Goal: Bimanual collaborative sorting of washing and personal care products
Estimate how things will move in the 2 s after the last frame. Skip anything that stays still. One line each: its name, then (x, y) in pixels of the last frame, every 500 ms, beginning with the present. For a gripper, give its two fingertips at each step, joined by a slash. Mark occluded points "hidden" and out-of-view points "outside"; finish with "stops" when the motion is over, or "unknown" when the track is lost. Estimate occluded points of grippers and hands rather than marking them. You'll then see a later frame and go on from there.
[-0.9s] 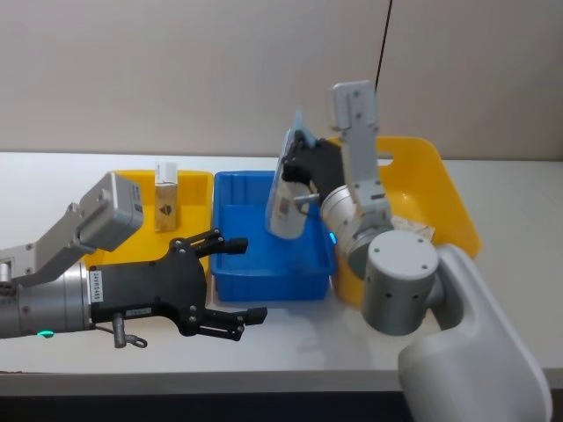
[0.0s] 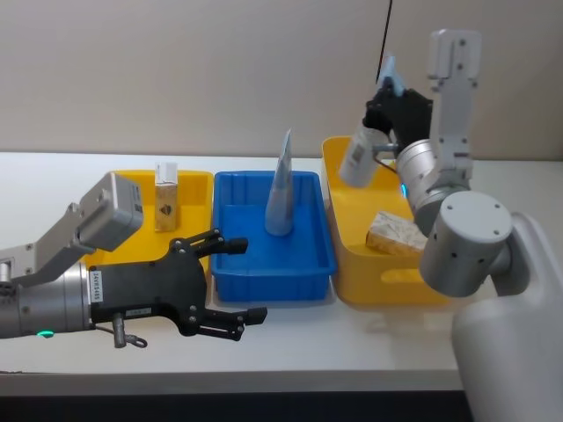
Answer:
light blue tube with white cap: (371, 130) (399, 146) (394, 175) (409, 215) (429, 228)
robot's right gripper: (392, 79)/(395, 79) (418, 98)/(420, 98) (410, 127)/(413, 127) (393, 146)/(402, 145) (377, 146)/(412, 144)

